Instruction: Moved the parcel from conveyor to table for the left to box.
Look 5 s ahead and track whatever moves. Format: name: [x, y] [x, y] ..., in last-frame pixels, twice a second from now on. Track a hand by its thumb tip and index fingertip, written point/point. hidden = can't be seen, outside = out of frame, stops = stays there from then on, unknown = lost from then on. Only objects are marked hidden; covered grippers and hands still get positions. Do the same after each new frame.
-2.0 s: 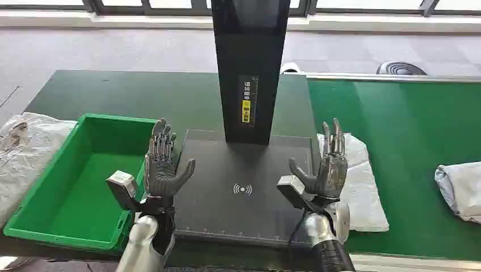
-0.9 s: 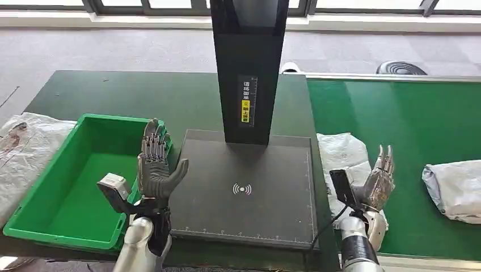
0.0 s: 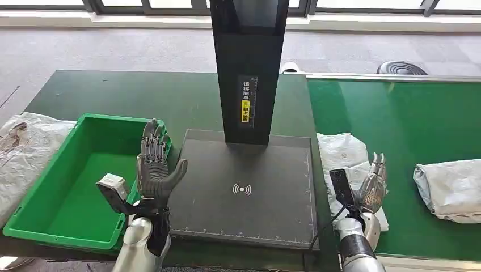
white plastic mailer parcel: [351, 183] [351, 183] [351, 183] [351, 182] [350, 181] [350, 171] [349, 145] [326, 121] [285, 127] [254, 161] [234, 180]
folded white plastic parcel: [452, 191] [449, 190] [446, 190] [444, 190] [442, 189] [439, 188] [435, 188] [431, 187] [426, 186] [422, 186] [417, 186]
left robot hand: [183, 160]/[154, 119] [183, 162]/[153, 122] [186, 163]/[155, 125] [187, 164]/[157, 126] [188, 165]/[159, 127] [187, 166]/[159, 128] [183, 165]/[153, 128] [180, 165]/[150, 127] [179, 165]/[150, 126] stops
right robot hand: [343, 183]/[375, 153] [346, 190]/[378, 165] [346, 197]/[377, 176] [348, 195]/[370, 180] [349, 193]/[363, 184] [352, 185]/[361, 180] [358, 169]/[366, 163] [336, 150]/[342, 142] [278, 155]/[281, 147] [246, 177]/[247, 166] [234, 186]/[235, 175]

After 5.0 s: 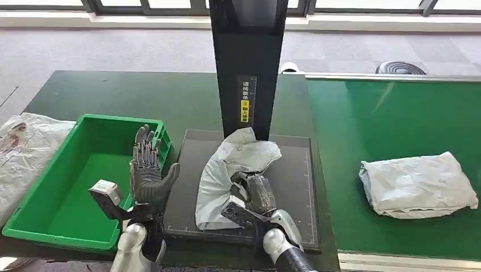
white plastic mailer parcel: [234, 180] [227, 183] [241, 195] [241, 195] [243, 195] [248, 195] [250, 194] [231, 175] [198, 146] [163, 122] [125, 126]
folded white plastic parcel: [417, 186] [412, 186] [406, 186] [401, 185] [395, 184] [389, 184] [384, 184] [380, 184] stops
white parcel with red and black print: hidden hidden [479, 179] [476, 181] [474, 184] [472, 189] [469, 193] [467, 196] [464, 198] [462, 199] [460, 201]
left robot hand: [176, 165]/[146, 125] [176, 165]/[146, 125] [176, 165]/[144, 128] [198, 172]/[164, 136] [243, 204]/[225, 156] [253, 207]/[241, 165] [250, 198]/[244, 175] [226, 170]/[220, 155] [187, 128]/[178, 115] [156, 110]/[144, 99] [118, 114]/[103, 104]
right robot hand: [234, 186]/[235, 175] [232, 187]/[232, 176] [244, 175]/[279, 134] [255, 165]/[298, 125] [291, 153]/[362, 120] [307, 150]/[388, 122] [316, 149]/[403, 124] [323, 149]/[416, 126] [328, 149]/[425, 128] [329, 149]/[427, 128] [339, 156]/[440, 138]

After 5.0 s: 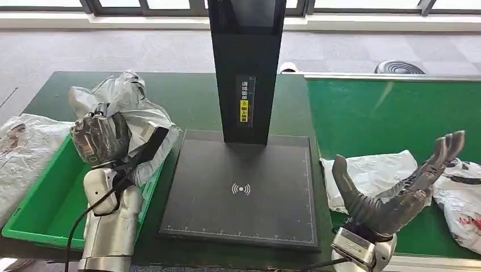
white plastic mailer parcel: [125, 126] [110, 137] [98, 153] [103, 170] [103, 170] [103, 170] [103, 170] [100, 172] [103, 170] stops
left robot hand: [118, 114]/[103, 104] [100, 124]/[84, 118] [101, 143]/[65, 104] [108, 140]/[56, 104] [107, 140]/[55, 105] [106, 140]/[54, 105] [106, 140]/[54, 105] [125, 147]/[91, 111] [155, 147]/[122, 113] [179, 151]/[139, 108] [184, 152]/[143, 107]
right robot hand: [339, 156]/[440, 138] [342, 159]/[444, 143] [342, 159]/[443, 144] [342, 159]/[443, 144] [341, 159]/[442, 143] [341, 159]/[441, 143] [340, 159]/[441, 143] [328, 161]/[397, 132] [349, 178]/[396, 149] [363, 194]/[408, 169] [363, 196]/[407, 172]

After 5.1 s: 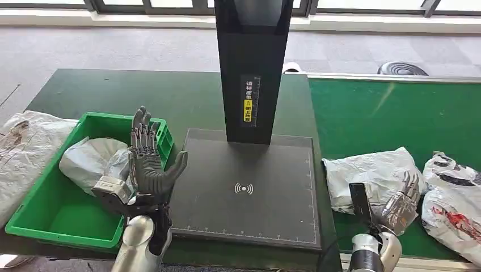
folded white plastic parcel: [374, 181] [374, 181] [373, 180] [373, 179] [373, 179] [370, 179] [368, 178] [366, 178] [364, 177] stops
white parcel with red and black print: [452, 207] [452, 207] [451, 207] [451, 207] [450, 207] [448, 207] [446, 207] [443, 207] [441, 207] stops
left robot hand: [184, 152]/[143, 107] [184, 152]/[143, 107] [190, 154]/[149, 107] [195, 155]/[155, 107] [197, 156]/[159, 107] stops
right robot hand: [362, 196]/[407, 172] [362, 196]/[406, 173] [370, 191]/[409, 172] [372, 189]/[403, 173] [366, 191]/[389, 177] [359, 191]/[377, 179] [355, 191]/[371, 178] [352, 190]/[367, 176] [350, 189]/[364, 175] stops

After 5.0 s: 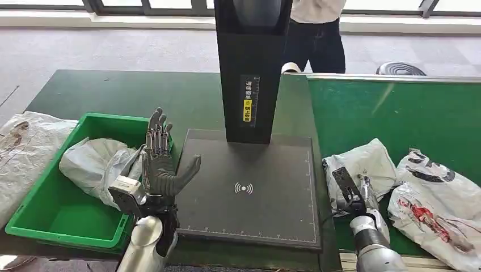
human hand: outside [358, 24]/[359, 42] [316, 6]/[315, 11] outside [363, 34]/[364, 46] outside outside outside outside outside outside

